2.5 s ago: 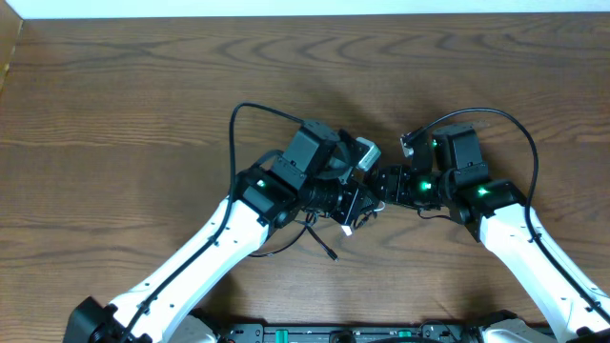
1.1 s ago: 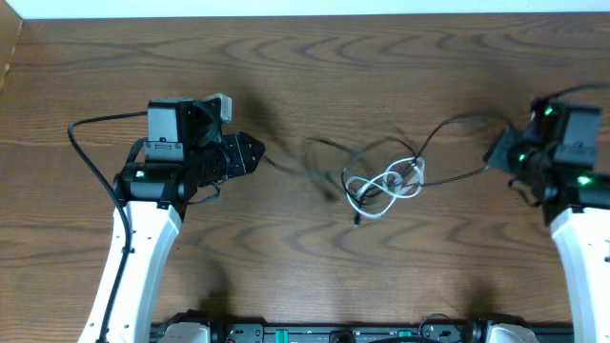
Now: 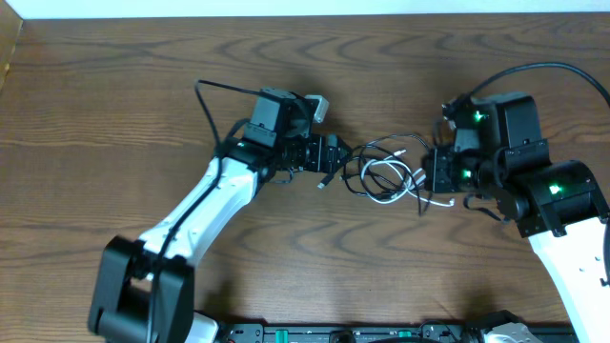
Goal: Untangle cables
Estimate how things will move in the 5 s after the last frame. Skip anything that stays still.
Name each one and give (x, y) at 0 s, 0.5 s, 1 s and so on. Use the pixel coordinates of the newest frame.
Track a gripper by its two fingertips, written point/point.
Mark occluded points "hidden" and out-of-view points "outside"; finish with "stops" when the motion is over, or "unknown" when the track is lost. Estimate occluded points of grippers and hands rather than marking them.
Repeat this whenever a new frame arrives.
black cable: (379, 169) (404, 185) (424, 198) (424, 198) (424, 199) (419, 198) (408, 193) stops
white cable: (396, 180) (411, 185) (422, 190) (422, 190) (421, 189) (414, 173) (407, 165) (414, 204) stops
robot's left gripper: (320, 146)/(350, 152) (345, 167)/(373, 174) (327, 190)/(357, 195) (326, 191)/(354, 196) stops
robot's right gripper: (420, 159)/(420, 159) (473, 194)/(476, 194) (439, 154)/(481, 158) (414, 175)/(447, 166) (423, 179)/(423, 179) (393, 135)/(393, 135) (410, 63)/(411, 63) (482, 69)/(497, 66) (441, 133)/(455, 132) (437, 138)/(469, 145) (409, 177)/(437, 188)

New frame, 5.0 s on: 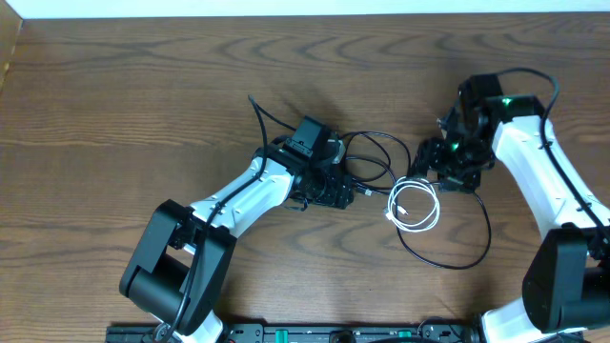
black cable: (408, 193) (408, 193) (408, 193) (408, 193) (408, 193) (408, 193) (408, 193) (408, 193) (406, 185) (403, 181) (401, 181)
white cable: (414, 204) (408, 202) (403, 199) (405, 198) (406, 198) (407, 198) (413, 202) (418, 205) (426, 152) (455, 114) (463, 119)
robot's right gripper: (409, 177)/(437, 188) (395, 194)/(414, 210) (386, 177)/(404, 195) (394, 173)/(403, 185) (396, 168)/(406, 181) (396, 166)/(407, 182) (403, 179)/(407, 186) (403, 191)/(403, 191) (405, 118)/(405, 118) (454, 61)/(454, 61) (521, 77)/(521, 77)

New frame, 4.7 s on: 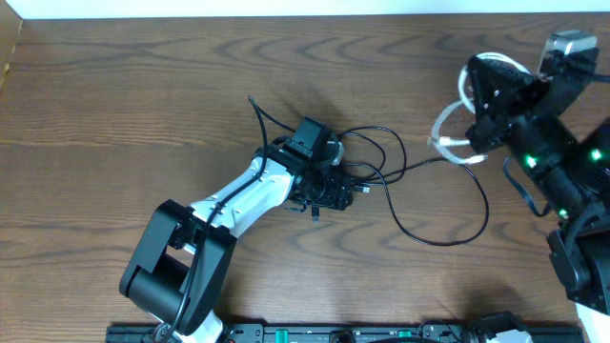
white cable: (472, 112) (458, 123) (444, 134) (444, 134) (444, 134) (451, 137) (505, 160) (576, 184) (596, 199) stops
robot's right gripper: (471, 63)/(471, 63) (589, 89)/(589, 89) (521, 119)/(546, 131) (467, 121)/(495, 126) (455, 129)/(484, 131) (464, 141)/(480, 142) (524, 172)/(524, 172) outside (602, 151)/outside (504, 130)/(538, 150) (506, 135)/(546, 150)

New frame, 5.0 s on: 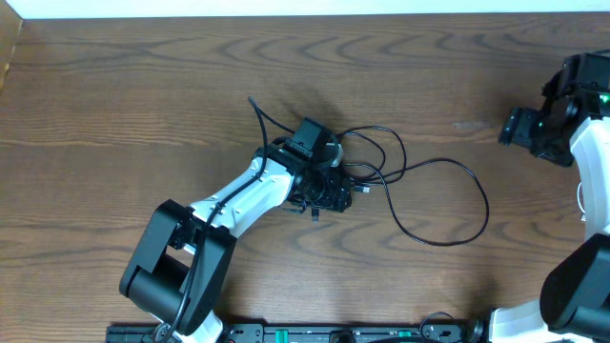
black cable: (401, 181) (401, 181) (401, 181) (401, 182) (392, 188) (390, 190) (389, 190) (386, 189) (382, 189) stops
white cable: (597, 199) (597, 199) (584, 193) (513, 175) (454, 167) (444, 167) (437, 171) (411, 174) (390, 164) stops
robot's left gripper: (322, 199)/(350, 204) (321, 199)/(350, 204) (321, 199)/(350, 204) (321, 199)/(350, 204) (321, 199)/(350, 204) (321, 199)/(350, 204) (321, 199)/(350, 204) (322, 199)/(350, 204) (344, 175)/(366, 177) (357, 168)/(371, 170) (355, 176)/(371, 175)
robot's right gripper: (506, 135)/(546, 150) (557, 158)/(596, 184) (566, 176)/(595, 200) (499, 163)/(499, 163) (430, 168)/(435, 169) (447, 142)/(475, 144) (452, 166)/(452, 166) (434, 129)/(434, 129) (415, 138)/(415, 138) stops

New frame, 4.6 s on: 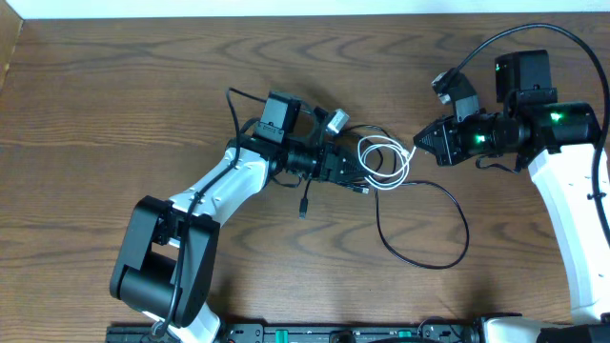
white cable: (385, 162) (386, 162) (384, 165) (386, 166) (385, 166) (382, 166) (370, 169) (356, 172) (340, 169) (337, 162) (353, 161)
robot's left gripper: (359, 171)/(368, 172) (354, 176)/(371, 175) (360, 179)/(363, 179) (356, 181)/(364, 174) (356, 178)/(371, 163) (357, 167)/(358, 166) (308, 163)/(309, 163) (331, 150)/(332, 150) (326, 147)/(327, 148) (311, 129)/(312, 129) (335, 139)/(336, 139)
robot's right gripper: (416, 140)/(416, 140) (416, 140)/(416, 140) (417, 140)/(417, 140) (417, 140)/(417, 140) (417, 141)/(417, 141) (419, 141)/(419, 141) (453, 141)/(453, 141) (407, 145)/(419, 141) (370, 160)/(386, 151) (368, 161)/(387, 149) (404, 135)/(404, 135)

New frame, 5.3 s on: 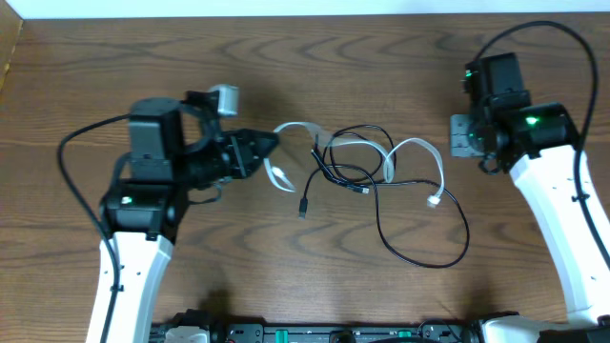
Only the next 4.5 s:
white cable: (355, 157) (336, 159) (329, 159) (329, 158) (329, 158) (352, 175) (369, 188) (371, 189) (421, 152) (505, 89)
robot's left gripper: (277, 137)/(278, 137) (262, 138)/(263, 137) (258, 138)/(259, 139) (269, 135)/(270, 136) (271, 137)/(272, 138) (249, 151)/(268, 150) (243, 159)/(264, 155) (214, 181)/(239, 172) (217, 195)/(241, 184) (217, 195)/(241, 185)
robot's right gripper: (472, 135)/(474, 135) (408, 144)/(428, 138) (334, 170)/(357, 143) (306, 171)/(318, 148) (321, 160)/(321, 160) (405, 122)/(405, 122) (491, 93)/(504, 93) (393, 158)/(412, 156) (379, 171)/(379, 171) (524, 54)/(524, 54)

